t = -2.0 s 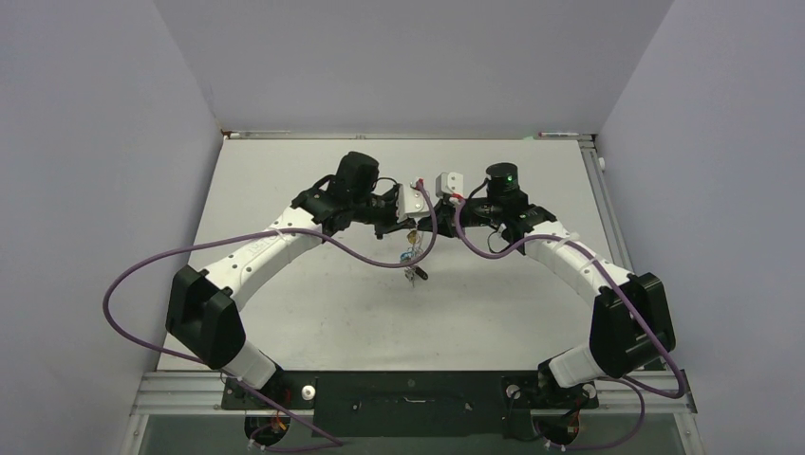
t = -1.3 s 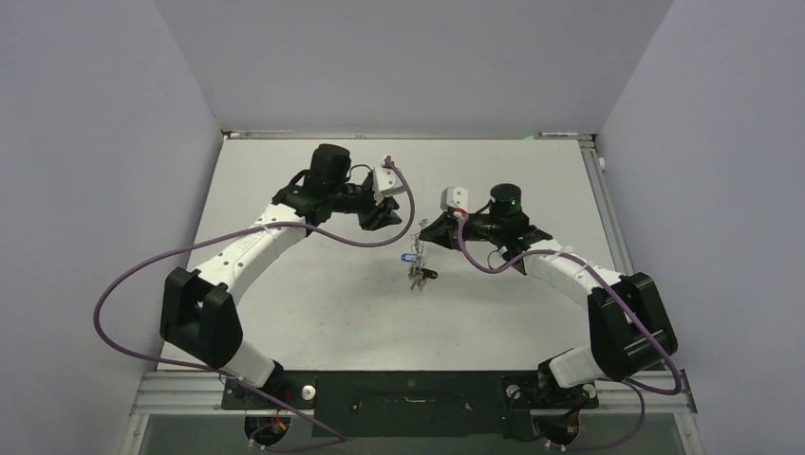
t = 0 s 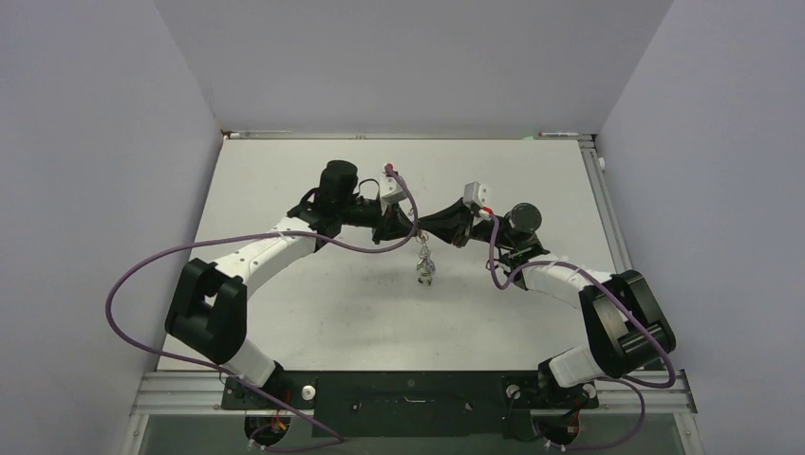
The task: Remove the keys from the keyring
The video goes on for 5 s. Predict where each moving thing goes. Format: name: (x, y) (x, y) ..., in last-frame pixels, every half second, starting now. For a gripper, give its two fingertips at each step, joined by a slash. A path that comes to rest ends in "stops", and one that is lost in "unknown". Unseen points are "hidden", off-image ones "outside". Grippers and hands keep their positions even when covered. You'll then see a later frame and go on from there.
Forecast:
key with yellow tag: (423, 241) (420, 240) (420, 237) (420, 236) (422, 238) (417, 239) (414, 247) (415, 255) (415, 256) hidden hidden
key with black tag: (426, 277) (429, 271) (424, 266) (423, 269) (422, 272) (429, 280) (429, 288) (429, 292) (429, 293) (433, 289) (432, 286)
robot's left gripper: (419, 232)/(419, 234) (400, 217)/(402, 227) (415, 214)/(417, 224) (420, 218)/(421, 224) (419, 225)/(419, 228) (415, 230)/(416, 231) (412, 242)/(412, 244) (416, 243)/(416, 245) (416, 243)/(416, 245) (416, 244)/(416, 246) (403, 233)/(405, 240)
robot's right gripper: (416, 223)/(417, 220) (421, 220)/(422, 217) (420, 221)/(421, 218) (420, 221)/(421, 218) (420, 223)/(421, 219) (420, 230)/(421, 220) (427, 245)/(426, 233) (421, 246)/(420, 234) (417, 244)/(417, 236) stops

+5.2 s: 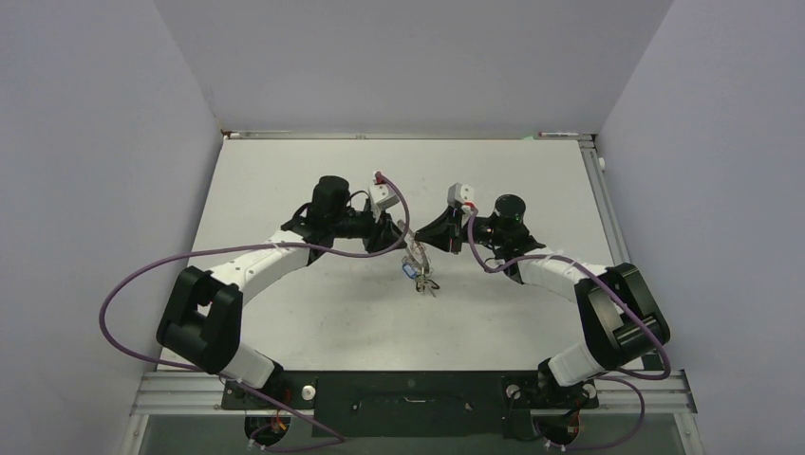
large metal keyring: (416, 254) (422, 252) (425, 249) (423, 242) (425, 237) (426, 236) (427, 234) (428, 233) (428, 235) (428, 235) (429, 243)
key with yellow tag: hidden hidden hidden (380, 245) (334, 245) hidden hidden hidden hidden hidden hidden
key with green tag: (424, 283) (426, 278) (431, 275) (431, 275) (433, 271) (433, 270) (433, 268) (432, 266) (431, 266) (430, 264) (426, 272)
key with blue tag: (410, 271) (420, 270) (423, 268) (420, 268) (421, 263) (421, 263) (422, 260) (423, 260) (424, 261) (422, 262) (416, 266)
robot's left gripper: (404, 236)/(407, 244) (415, 232)/(416, 234) (423, 244)/(424, 245) (380, 240)/(380, 241) (330, 236)/(331, 237) (333, 245)/(340, 250) (371, 223)/(384, 240) (419, 241)/(429, 260) (426, 248)/(430, 258) (432, 248)/(433, 250) (424, 251)/(424, 253)
robot's right gripper: (415, 236)/(415, 233) (415, 231)/(416, 228) (416, 230)/(417, 228) (423, 223)/(425, 222) (427, 217)/(428, 215) stops

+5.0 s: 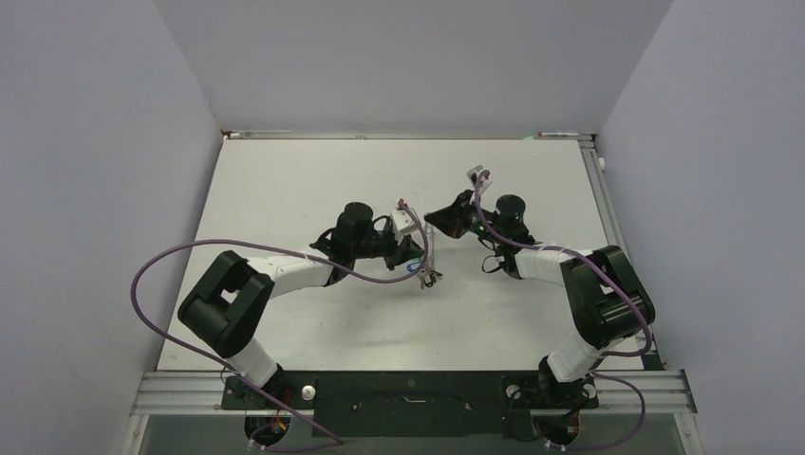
large metal keyring: (429, 244) (433, 245) (433, 243) (427, 251) (420, 256) (408, 250) (396, 238) (411, 225) (431, 222) stops
key with green tag: (425, 273) (419, 265) (415, 264) (407, 265) (404, 258) hidden hidden (401, 186) (415, 184) (425, 188) (428, 187)
key with blue tag: (415, 266) (427, 261) (431, 259) (429, 260) (415, 276) (401, 277) (394, 268) hidden (433, 258) hidden hidden
key with black tag: (430, 279) (428, 282) (429, 279) (434, 283) (432, 286) (416, 274) (400, 260) hidden (445, 234) hidden hidden
robot's left gripper: (423, 251)/(423, 253) (418, 257)/(419, 259) (420, 259)/(420, 260) (413, 262)/(414, 263) (414, 253)/(414, 255) (406, 236)/(406, 238) (399, 206)/(399, 208) (412, 184)/(412, 186) (425, 187)/(425, 189) (435, 193)/(435, 195) (438, 193)/(438, 195)
robot's right gripper: (426, 216)/(428, 215) (426, 220)/(427, 219) (426, 221)/(427, 219) (427, 219)/(436, 212) (440, 228)/(449, 210) (445, 232)/(453, 215) (456, 211)/(468, 192) (455, 217)/(465, 194) (456, 217)/(464, 198) (449, 218)/(454, 204) (444, 208)/(447, 200)

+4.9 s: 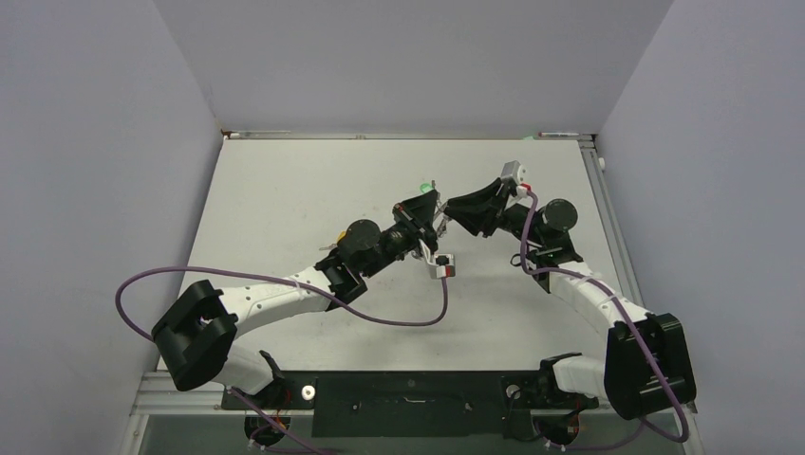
robot's right gripper: (444, 209)/(447, 201) (439, 211)/(442, 202) (438, 215)/(443, 203) (438, 216)/(443, 203) (432, 213)/(436, 203) (434, 214)/(437, 207) (433, 210)/(435, 207) (440, 203)/(442, 201) (443, 189)/(445, 186) (438, 181)/(440, 180) (447, 201)/(455, 193)

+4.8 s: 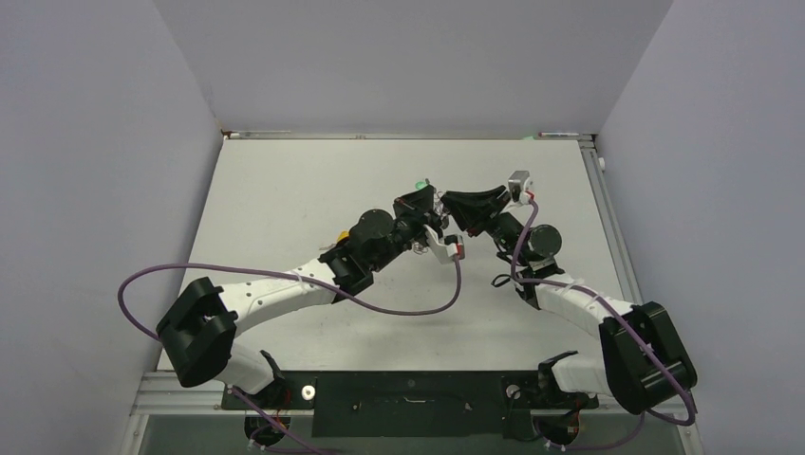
large metal keyring: (435, 216) (437, 225) (439, 228) (438, 233) (438, 233) (442, 228) (446, 232) (431, 229) (431, 231) (434, 235) (433, 226)
robot's right gripper: (443, 195)/(446, 191) (445, 205)/(453, 195) (443, 205)/(449, 195) (435, 211)/(441, 202) (433, 210)/(435, 207) (440, 207)/(442, 204) (444, 206)/(446, 203) (441, 213)/(448, 200) (439, 212)/(444, 201) (433, 215)/(437, 207) (435, 210)/(436, 207)

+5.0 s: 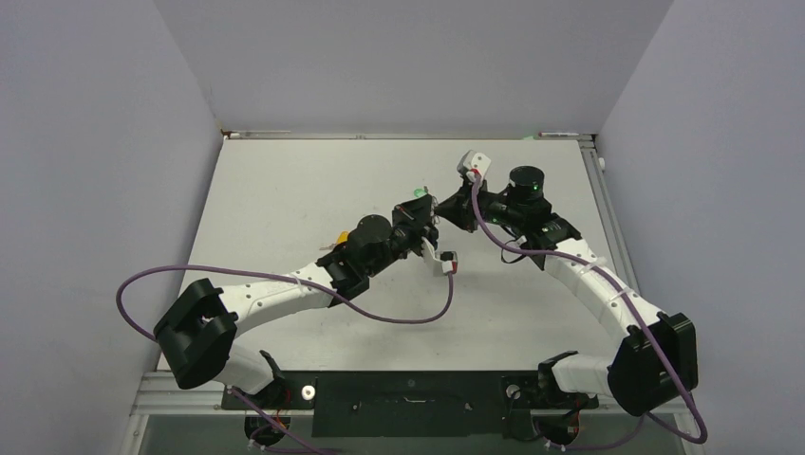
large metal keyring: (433, 226) (439, 218) (448, 213) (455, 213) (456, 223) (454, 224) (479, 223) (468, 253) (459, 262) (449, 259) (445, 258)
key with green tag: (421, 192) (418, 200) hidden hidden (368, 260) stops
key with blue tag: hidden hidden hidden (450, 241) (451, 249) (448, 246) (463, 241) (489, 246) hidden (481, 244) (481, 244)
key with black tag: hidden (436, 222) (447, 220) (453, 220) (455, 225) (451, 225) (475, 227) hidden hidden (463, 234) (463, 234)
robot's left gripper: (431, 197)/(431, 199) (428, 204)/(428, 206) (400, 194)/(401, 196) (369, 210)/(370, 212) (372, 252)/(374, 252) (367, 250)/(375, 251) (359, 232)/(385, 238) (350, 217)/(378, 224) (319, 223)/(349, 229) (321, 236)/(346, 240) (334, 243)/(346, 245)
robot's right gripper: (435, 210)/(437, 207) (446, 198)/(448, 196) (455, 191)/(457, 188) (457, 193)/(459, 191) (459, 201)/(461, 199) (457, 205)/(459, 203) (484, 208)/(486, 205) (461, 235)/(463, 232) (434, 250)/(436, 248) (414, 243)/(420, 236) (432, 219)/(447, 204)

